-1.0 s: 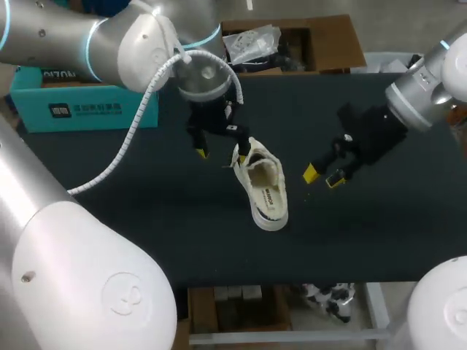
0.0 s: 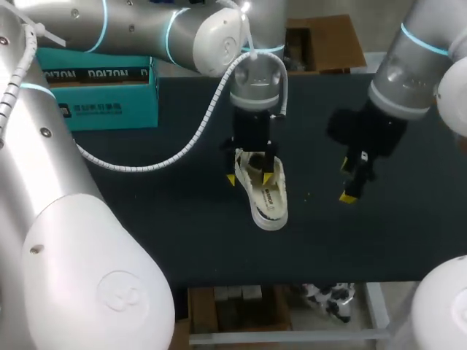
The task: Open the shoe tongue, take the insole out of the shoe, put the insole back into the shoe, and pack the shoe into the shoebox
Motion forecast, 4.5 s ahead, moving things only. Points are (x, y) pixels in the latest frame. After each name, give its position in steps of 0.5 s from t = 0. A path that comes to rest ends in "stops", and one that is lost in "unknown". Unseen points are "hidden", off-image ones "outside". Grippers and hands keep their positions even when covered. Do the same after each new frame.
white sneaker: (260, 184) (253, 165) (246, 146) (229, 106) (206, 45) (148, 16) (121, 37) (95, 58) (95, 70) (95, 81)
robot's left gripper: (247, 177) (247, 177) (241, 162) (219, 89) (185, 27) outside (93, 12) (77, 37) (76, 57) (80, 68)
robot's right gripper: (348, 180) (353, 187) stops

